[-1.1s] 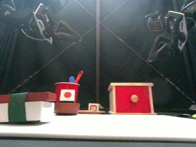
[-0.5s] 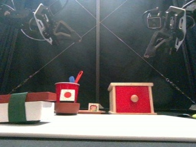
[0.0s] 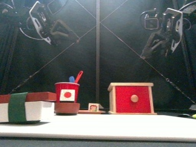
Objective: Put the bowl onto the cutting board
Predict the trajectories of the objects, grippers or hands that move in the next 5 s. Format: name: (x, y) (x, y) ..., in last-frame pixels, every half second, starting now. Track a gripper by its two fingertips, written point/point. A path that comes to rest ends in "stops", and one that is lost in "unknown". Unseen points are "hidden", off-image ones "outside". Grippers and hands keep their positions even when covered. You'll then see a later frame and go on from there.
stainless steel bowl: hidden hidden hidden hidden hidden hidden hidden (28, 92) (51, 89) (89, 84) (126, 79)
left gripper: (79, 39)/(78, 42) (73, 41)/(71, 43) (63, 45)/(62, 47) (51, 61)/(50, 62) (32, 83)/(32, 83) (24, 98)/(26, 95) (24, 104)/(26, 102) (28, 95)/(29, 94) (50, 86)/(51, 85) (82, 82)/(83, 81) (114, 78)/(115, 76)
right gripper: (141, 57)/(144, 58) (139, 55)/(142, 57) (137, 57)/(140, 58) (136, 59)/(138, 60) (137, 61)/(140, 63) (138, 62)/(140, 64) (138, 64)/(140, 65) (138, 65)/(141, 66) (142, 65)/(145, 66) (149, 66)/(152, 67) (156, 66)/(159, 67)

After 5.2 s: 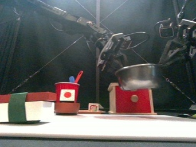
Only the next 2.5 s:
stainless steel bowl: (140, 77) (152, 95) (152, 105) stops
left gripper: (126, 76)/(127, 75) (134, 92)/(135, 91) (134, 100)/(139, 97) (134, 91)/(141, 87) (123, 70)/(129, 64) (99, 58)/(101, 52)
right gripper: (159, 66)/(161, 67) (172, 74)/(175, 74) (178, 75)/(181, 76) stops

